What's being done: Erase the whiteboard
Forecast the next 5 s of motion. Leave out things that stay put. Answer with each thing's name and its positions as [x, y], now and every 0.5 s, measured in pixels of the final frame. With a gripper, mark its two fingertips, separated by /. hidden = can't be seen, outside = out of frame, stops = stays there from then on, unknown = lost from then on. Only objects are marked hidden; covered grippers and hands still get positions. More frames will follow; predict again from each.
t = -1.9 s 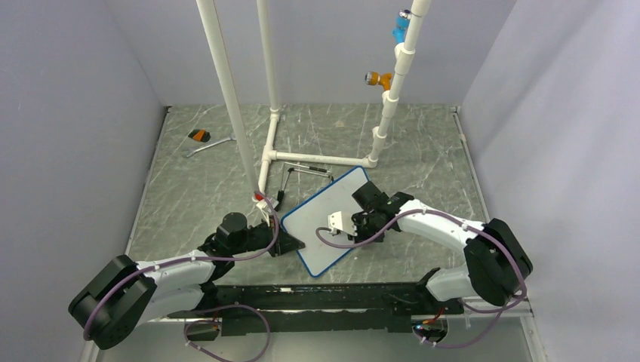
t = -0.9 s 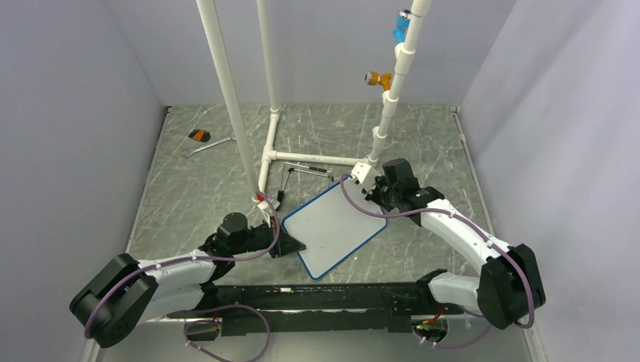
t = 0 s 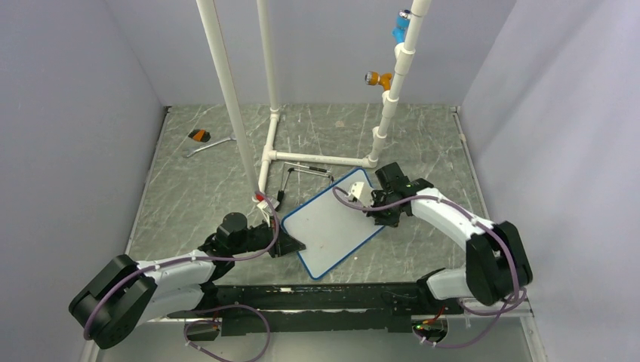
blue-framed whiteboard: [335, 223] [335, 223] [335, 222] [335, 222] [335, 221] [334, 217] [335, 216] [339, 216] [341, 212] [342, 213] [344, 216]
robot's left gripper: [304, 246]/[304, 246] [305, 246]/[305, 246] [305, 246]/[305, 246] [305, 243]/[305, 243] [305, 244]/[306, 245] [304, 244]/[305, 244] [305, 241]/[305, 241] [310, 241]/[310, 241] stops
robot's right gripper: [381, 221]/[382, 219] [378, 207]/[379, 205] [382, 225]/[382, 222] [364, 207]/[365, 205] [367, 210]/[367, 208] [359, 227]/[359, 225] [365, 213]/[366, 210] [331, 251]/[330, 249] [340, 219]/[341, 217] [333, 244]/[333, 241] [336, 225]/[337, 222]

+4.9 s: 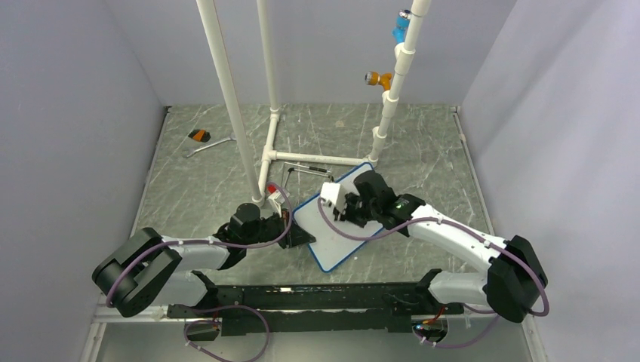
blue-framed whiteboard: [344, 216] [345, 216] [349, 222] [351, 223] [351, 225] [348, 225] [340, 227] [332, 229] stops
robot's left gripper: [315, 239]/[315, 239] [317, 238]/[317, 238] [319, 241]/[320, 241] [322, 243]/[322, 243] [321, 243]/[321, 243] [319, 242]/[319, 242] [309, 248]/[309, 248] [295, 250]/[296, 250] [290, 249]/[290, 250] stops
robot's right gripper: [341, 217]/[342, 214] [339, 214]/[340, 211] [340, 204]/[341, 202] [344, 196]/[346, 193] [341, 208]/[342, 206] [360, 192]/[361, 189] [385, 187]/[387, 185] [405, 191]/[407, 190] [402, 205]/[405, 204] [399, 210]/[409, 205] [394, 211]/[414, 200]

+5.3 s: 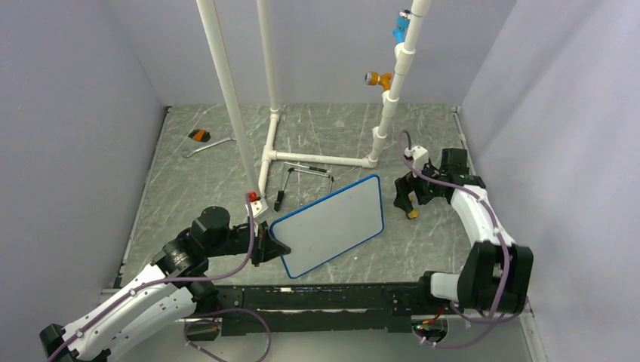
blue-framed whiteboard: [329, 226] [334, 239] [346, 237] [349, 236] [351, 235] [348, 213] [337, 189] [328, 177] [320, 176] stops
robot's left gripper: [290, 249]/[290, 249] [293, 254]/[293, 254] [303, 245]/[303, 246] [301, 248]/[301, 249] [302, 238]/[303, 242] [275, 206]/[289, 231] [244, 206]/[269, 226] [233, 206]/[261, 222] stops
robot's right gripper: [395, 203]/[415, 188] [381, 185]/[390, 152] [349, 225]/[344, 195] [340, 233]/[337, 225] [343, 228]/[343, 227] [361, 200]/[361, 199] [336, 169]/[336, 168] [317, 164]/[318, 163] [311, 165]/[311, 164] [307, 166]/[307, 165] [306, 168]/[311, 156]

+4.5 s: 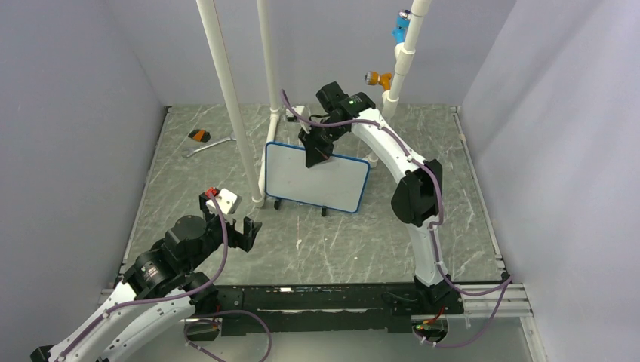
robot's left gripper: [233, 207]/[260, 222] [232, 206]/[260, 222] [233, 206]/[260, 222] [233, 205]/[260, 221] [218, 194]/[248, 204] [185, 179]/[217, 176] [187, 185]/[217, 181] stops
robot's right gripper: [307, 166]/[307, 165] [306, 168]/[310, 157] [311, 161]/[320, 144] [315, 156]/[325, 138] [370, 167]/[388, 141] [424, 160]/[454, 161] [435, 153]/[464, 163] stops

